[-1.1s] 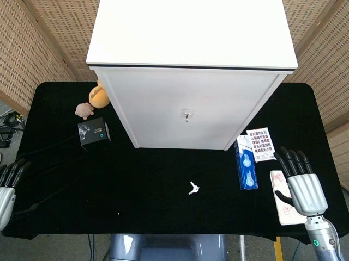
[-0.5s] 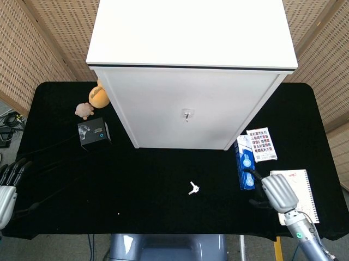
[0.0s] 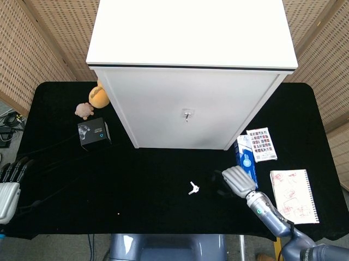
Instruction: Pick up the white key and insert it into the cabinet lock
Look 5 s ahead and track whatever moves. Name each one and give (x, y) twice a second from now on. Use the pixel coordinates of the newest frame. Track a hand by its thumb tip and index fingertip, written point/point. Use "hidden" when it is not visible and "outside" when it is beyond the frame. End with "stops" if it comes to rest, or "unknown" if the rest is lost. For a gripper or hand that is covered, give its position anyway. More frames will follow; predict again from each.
white keys on a ring: (194, 189) (194, 189) (193, 189) (193, 189) (193, 189) (193, 189) (192, 189) (192, 188) (190, 182) (186, 167) (180, 148)
right robot hand: (218, 191)/(213, 178) (207, 192)/(203, 184) (199, 192)/(197, 186) (198, 191)/(195, 186) (197, 190)/(194, 185) (196, 189)/(194, 185) (195, 189)/(194, 186) (193, 189)/(192, 186) (190, 183)/(188, 179) (186, 166)/(185, 162) (179, 146)/(178, 142)

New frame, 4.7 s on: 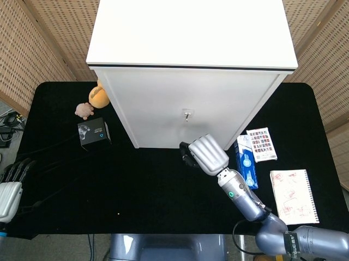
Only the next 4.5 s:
white keys on a ring: (184, 159) (177, 141) (179, 134) hidden hidden hidden hidden hidden (186, 123) (186, 123)
right robot hand: (184, 158)/(183, 154) (176, 139)/(175, 134) (177, 129)/(176, 126) (182, 128)/(180, 123) (184, 127)/(181, 123) (183, 127)/(180, 123) (184, 126)/(179, 121) (186, 127)/(180, 118) (197, 132)/(192, 120) (252, 150)/(246, 134)

